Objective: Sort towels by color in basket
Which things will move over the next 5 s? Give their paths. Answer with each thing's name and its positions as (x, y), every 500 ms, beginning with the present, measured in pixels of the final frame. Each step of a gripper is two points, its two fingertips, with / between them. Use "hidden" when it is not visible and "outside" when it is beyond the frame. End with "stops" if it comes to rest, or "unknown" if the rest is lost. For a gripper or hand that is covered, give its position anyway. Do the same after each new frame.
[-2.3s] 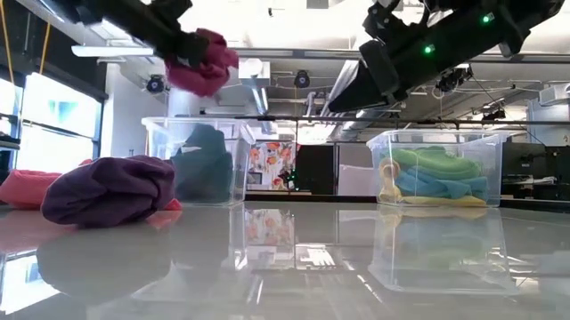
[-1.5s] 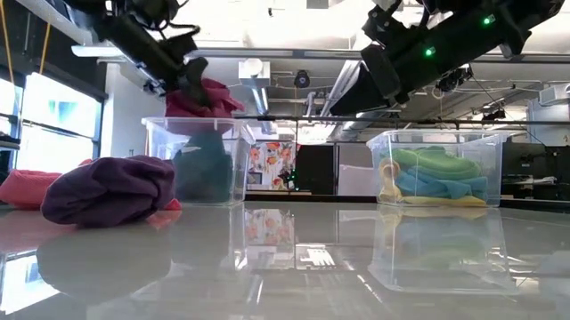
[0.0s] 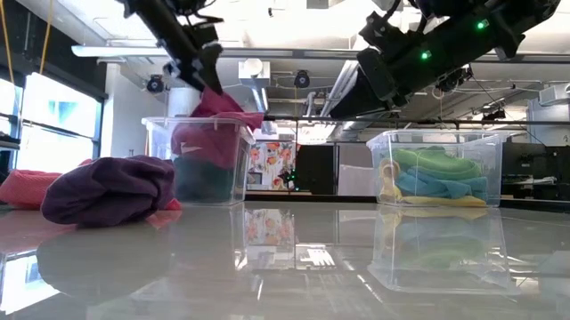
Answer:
magenta towel: (211, 131) (210, 130) (210, 133) (207, 133) (203, 132) (199, 131) (195, 146) (194, 156) (194, 159) (196, 162) (198, 164)
dark teal towel: (202, 176) (202, 176) (202, 176) (200, 176) (197, 176) (194, 176) (193, 179) (192, 180) stops
robot's left gripper: (209, 92)/(220, 92) (210, 91)/(219, 95) (207, 78)/(217, 80) (243, 98)/(243, 100) (239, 119)/(240, 120) (230, 104)/(230, 104) (211, 133)/(211, 133) (214, 118)/(220, 117) (197, 110)/(203, 112) (210, 159)/(213, 160) (215, 118)/(219, 118)

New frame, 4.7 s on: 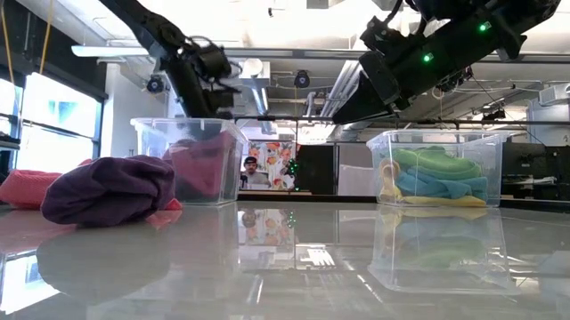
magenta towel: (198, 164) (198, 164) (198, 165) (198, 165) (201, 165) (217, 165) (230, 165) stops
clear plastic bin: (189, 161) (189, 161) (189, 161) (189, 161) (192, 161) (209, 161) (222, 161) stops
dark teal towel: (191, 184) (191, 184) (191, 184) (191, 184) (193, 184) (206, 185) (216, 186) stops
robot's left gripper: (216, 152)/(219, 153) (207, 103)/(211, 103) (214, 147)/(217, 147) (203, 111)/(206, 110) (137, 109)/(143, 111) (160, 134)/(166, 135) (177, 143)/(182, 144) (173, 103)/(177, 102) (198, 64)/(198, 59) (153, 87)/(152, 82) (95, 162)/(107, 163)

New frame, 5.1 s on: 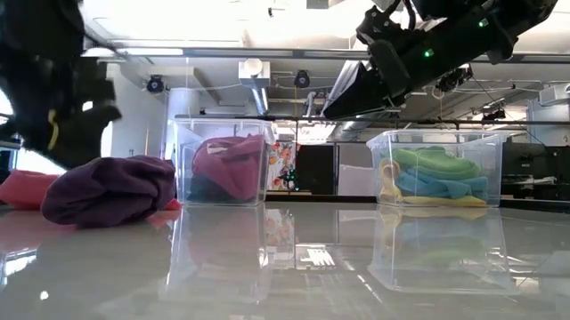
coral pink towel: (85, 188) (120, 184) (204, 146) (259, 98) (278, 79) (316, 80) (401, 84) (432, 120) (444, 141) (445, 157) (446, 163)
robot's left gripper: (86, 177)/(102, 179) (106, 207)/(111, 207) (218, 104)/(218, 103) (265, 72)/(265, 72) (290, 22)/(290, 22) (263, 60)/(265, 54) (241, 50)/(244, 47) (244, 56)/(247, 53) stops
robot's right gripper: (326, 114)/(328, 116) (326, 114)/(328, 116) (320, 104)/(321, 104) (303, 33)/(301, 35) (281, 63)/(285, 63) (309, 88)/(310, 88) (418, 74)/(419, 74) (421, 140)/(424, 140) (436, 117)/(446, 120) (429, 131)/(435, 132) (431, 148)/(434, 148)

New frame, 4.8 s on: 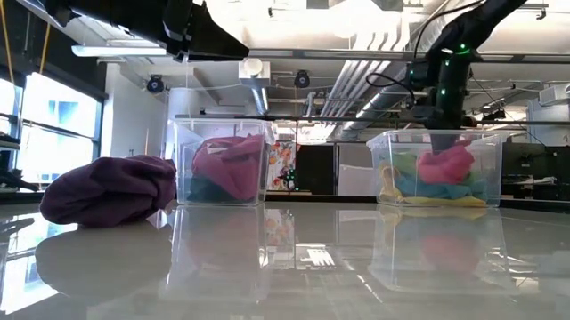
dark purple towel: (110, 190) (110, 190) (109, 192) (107, 194) (128, 180) (163, 157) (198, 133) (227, 83) (232, 120) (231, 146) (231, 148)
robot's left gripper: (244, 55)/(247, 53) (242, 57)/(246, 54) (181, 91)/(175, 93) (151, 148)/(149, 147) (160, 221)/(155, 228) (195, 201)/(195, 202) (224, 139)/(224, 139) (246, 24)/(247, 23) (239, 88)/(242, 87) (235, 96)/(241, 97) (228, 117)/(230, 117)
robot's right gripper: (436, 156)/(439, 157) (420, 112)/(423, 112) (386, 58)/(383, 62) (381, 67)/(378, 71) (358, 95)/(356, 98) (348, 109)/(346, 112) (346, 112)/(345, 115) (344, 110)/(344, 114) (343, 114)/(343, 117) stops

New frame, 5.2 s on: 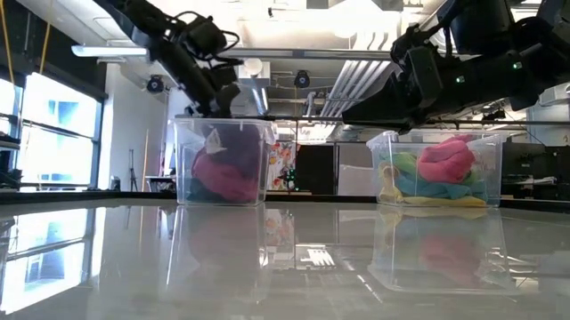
orange towel: hidden hidden hidden hidden hidden hidden (90, 189) (280, 132) (301, 142) (366, 124) (421, 111)
robot's left gripper: (233, 133)/(235, 132) (241, 83)/(245, 81) (190, 43)/(185, 38) outside outside outside (101, 188)/(100, 187) (277, 102)/(277, 102) (291, 107)/(291, 107) (258, 129)/(259, 133) (254, 129)/(256, 132)
robot's right gripper: (343, 117)/(343, 120) (345, 125)/(345, 127) (343, 118)/(343, 121) (343, 117)/(343, 119) (341, 118)/(341, 119) (341, 119)/(342, 121) (343, 104)/(341, 108) (300, 80)/(298, 84) (283, 133)/(285, 134) (339, 152)/(340, 152) (413, 82)/(415, 82)

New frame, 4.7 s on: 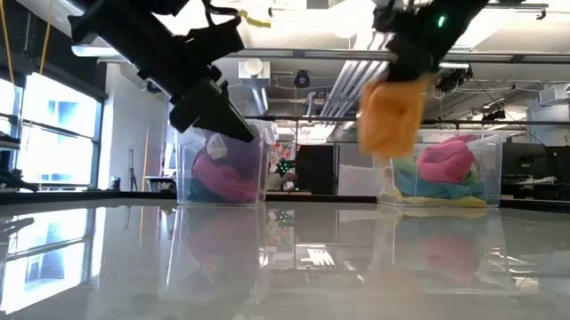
orange towel: (392, 117) (441, 108) (436, 145) (431, 149) (426, 153) stops
robot's left gripper: (250, 133)/(251, 137) (255, 129)/(256, 132) (254, 129)/(256, 133) (254, 130)/(256, 133) (259, 125)/(261, 128) (259, 124)/(261, 128) (259, 125)/(260, 129) (249, 136)/(250, 140) (249, 136)/(250, 141) (252, 135)/(253, 139) (255, 137)/(256, 141)
robot's right gripper: (375, 115)/(377, 114) (425, 102)/(427, 103) (420, 152)/(426, 153) (409, 119)/(421, 122) (417, 128)/(428, 130) (417, 160)/(422, 161) (415, 121)/(420, 122) (424, 102)/(422, 109) outside outside outside

